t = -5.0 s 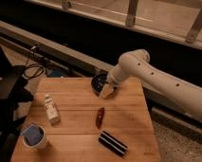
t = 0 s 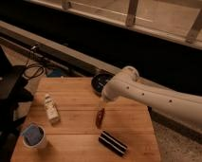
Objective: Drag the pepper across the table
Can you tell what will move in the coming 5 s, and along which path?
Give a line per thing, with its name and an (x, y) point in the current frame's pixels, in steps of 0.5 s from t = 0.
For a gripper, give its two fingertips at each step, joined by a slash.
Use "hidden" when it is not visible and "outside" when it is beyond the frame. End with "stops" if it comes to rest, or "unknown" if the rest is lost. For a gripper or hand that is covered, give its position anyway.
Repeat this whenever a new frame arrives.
robot's right gripper: (99, 108)/(109, 90) (101, 105)/(117, 93) (97, 108)/(112, 94) (94, 111)/(109, 96) (95, 112)/(109, 97) (95, 115)/(108, 100) (94, 116)/(108, 102) (94, 116)/(108, 102) (94, 119)/(108, 106) (95, 120)/(107, 110) (99, 116)/(104, 112)

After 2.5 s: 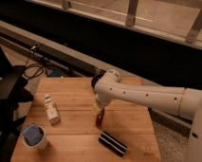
dark red pepper: (100, 118) (100, 118) (100, 118) (100, 118) (101, 118) (102, 118) (107, 117) (108, 119) (111, 120) (116, 120) (121, 122)
robot's right gripper: (95, 115)/(108, 100) (94, 116)/(108, 102) (94, 116)/(108, 102) (94, 119)/(108, 106) (95, 120)/(107, 110) (99, 116)/(104, 112) (100, 117)/(105, 112) (103, 116)/(105, 114) (107, 116)/(109, 114) (112, 116)/(113, 115) (115, 117)/(117, 115)

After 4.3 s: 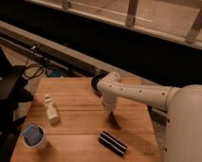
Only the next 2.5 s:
dark red pepper: (114, 120) (120, 121) (122, 123) (123, 125) (127, 127) (131, 128)
robot's right gripper: (109, 116)/(110, 115) (115, 116)/(117, 115) (116, 118)/(118, 116) (118, 119)/(119, 118) (120, 120)/(122, 119) (128, 122)/(130, 121)

